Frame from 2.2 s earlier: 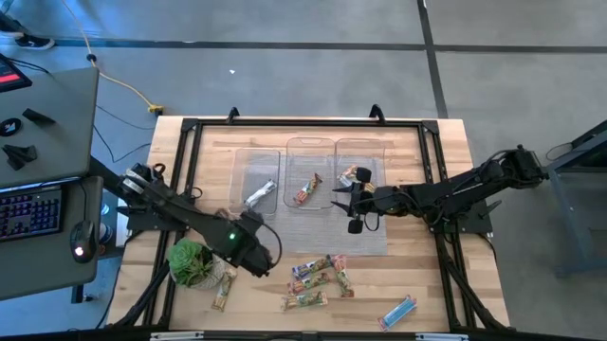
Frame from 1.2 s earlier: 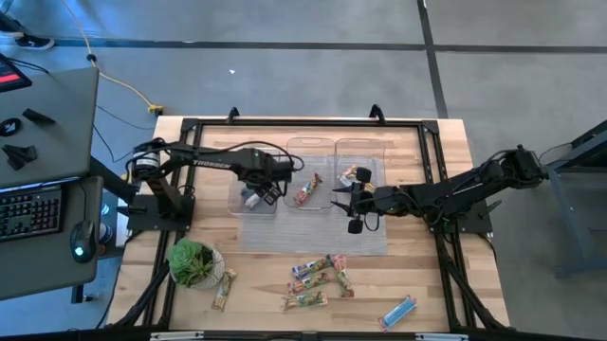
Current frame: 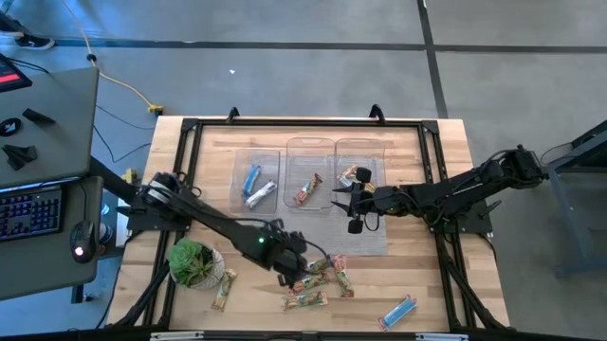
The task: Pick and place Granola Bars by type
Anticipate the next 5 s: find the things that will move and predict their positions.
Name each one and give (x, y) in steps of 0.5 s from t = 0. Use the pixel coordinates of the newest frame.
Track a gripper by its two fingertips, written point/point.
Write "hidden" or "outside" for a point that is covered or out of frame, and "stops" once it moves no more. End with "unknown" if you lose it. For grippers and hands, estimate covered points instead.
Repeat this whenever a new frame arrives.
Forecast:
granola bar with dark blue ends: (311, 267) (311, 267) (312, 267) (313, 268) (312, 267) hidden hidden hidden hidden (263, 197) (263, 197)
robot's left gripper: (292, 245)/(295, 255) (309, 258)/(311, 270) (311, 265)/(313, 277) (310, 265)/(312, 274) (296, 249)/(298, 256) (262, 203)/(266, 211) (255, 190)/(259, 196) (258, 195)/(263, 202) (271, 183)/(277, 192) (286, 212)/(289, 224) (277, 225)/(282, 237)

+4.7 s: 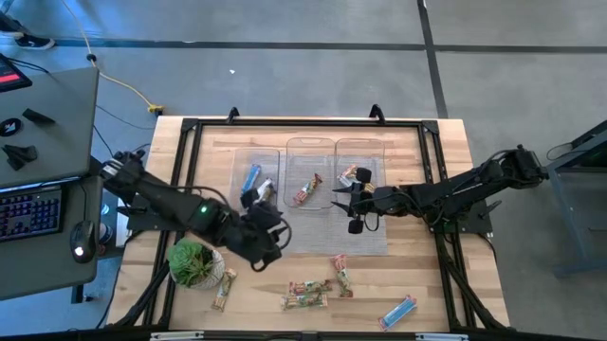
granola bar with pink ends: (342, 276) (342, 276) (342, 276) (342, 276) (342, 276) (342, 276) (341, 277) (341, 281) (341, 290) stops
robot's left gripper: (283, 214)/(288, 226) (275, 224)/(281, 236) stops
robot's right gripper: (331, 202)/(333, 192) (330, 211)/(331, 202) (339, 243)/(336, 235) (328, 218)/(327, 210) (338, 250)/(335, 241) (348, 263)/(348, 255) (339, 256)/(340, 249) (342, 265)/(342, 257) (349, 279)/(346, 271) (349, 295)/(343, 287) (348, 298)/(339, 289)

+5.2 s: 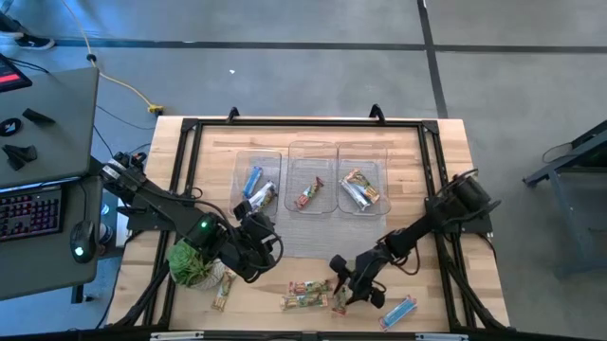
granola bar with pink ends: (340, 293) (337, 296) (333, 281) (313, 194) (310, 169) stops
red granola bar with blue back: (310, 286) (310, 286) (309, 285) (309, 285) (309, 285) (309, 285) (308, 285) (307, 284) (306, 283) (304, 203) (305, 170)
robot's right gripper: (345, 305)/(335, 296) (340, 303)/(330, 296) (334, 299)/(330, 295) (297, 195)/(297, 191) (300, 173)/(301, 168) (303, 236)/(299, 227) (307, 291)/(303, 278) (307, 291)/(306, 278) (308, 287)/(307, 280) (300, 214)/(302, 207) (309, 174)/(311, 167)

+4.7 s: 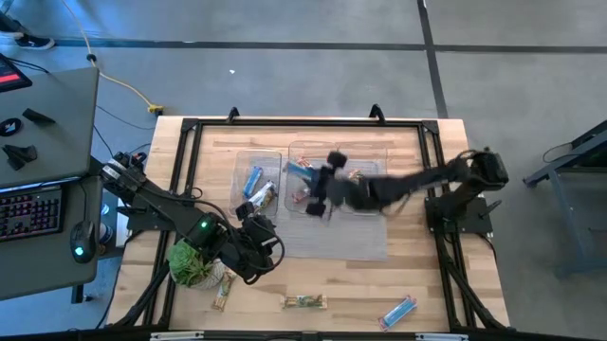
green granola bar: (304, 301) (304, 301) (304, 301) (304, 301) (304, 301) (304, 301) (304, 301) (304, 300) (306, 296) (314, 285) (323, 273)
robot's right gripper: (304, 179)/(307, 172) (309, 176)/(311, 170) (309, 175)/(312, 166) (305, 216)/(304, 204) (324, 295)/(320, 283) (324, 302)/(322, 290) (326, 306)/(323, 294) (322, 295)/(321, 294) (322, 287)/(322, 287) (330, 267)/(330, 267) (334, 256)/(334, 256)

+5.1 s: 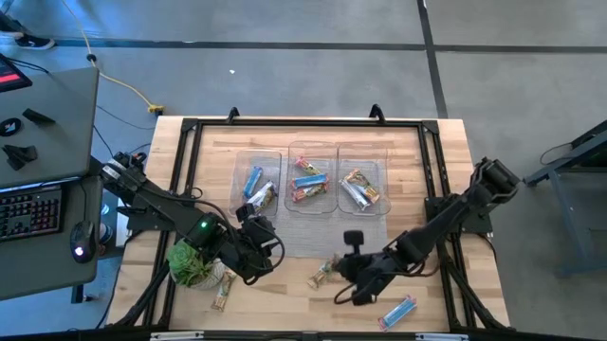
green granola bar: (324, 271) (322, 269) (320, 267) (320, 261) (320, 261) (321, 260) (321, 260) (322, 259) (347, 206) (357, 182) (360, 175)
robot's right gripper: (333, 267)/(333, 267) (323, 284)/(320, 275) (321, 279)/(316, 269) (313, 271)/(310, 261) (314, 266)/(312, 255) (314, 271)/(312, 261) (314, 268)/(312, 257) (315, 268)/(314, 264) (333, 216)/(334, 212) (352, 178)/(354, 175) (352, 179)/(355, 175)

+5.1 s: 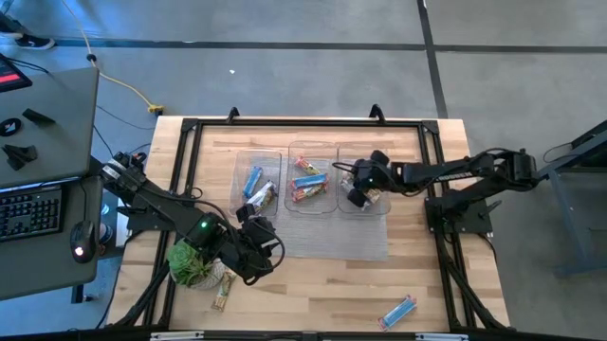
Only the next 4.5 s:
green granola bar: (224, 290) (224, 290) (224, 290) (224, 290) (226, 290) (237, 297) (271, 278) hidden hidden hidden
robot's left gripper: (276, 230)/(280, 243) (271, 246)/(275, 258) (249, 266)/(254, 276) (232, 272)/(237, 282) (233, 273)/(236, 278) (250, 282)/(250, 282) (288, 269)/(288, 269) (321, 255)/(321, 255) (360, 212)/(360, 212) (360, 170)/(360, 170)
robot's right gripper: (350, 179)/(354, 174) (323, 184)/(325, 175) (317, 203)/(317, 193) (318, 204)/(319, 194) (319, 204)/(319, 194) (319, 204)/(319, 194) (327, 226)/(326, 219) (352, 252)/(352, 248) (375, 262)/(375, 261) (386, 276)/(386, 275)

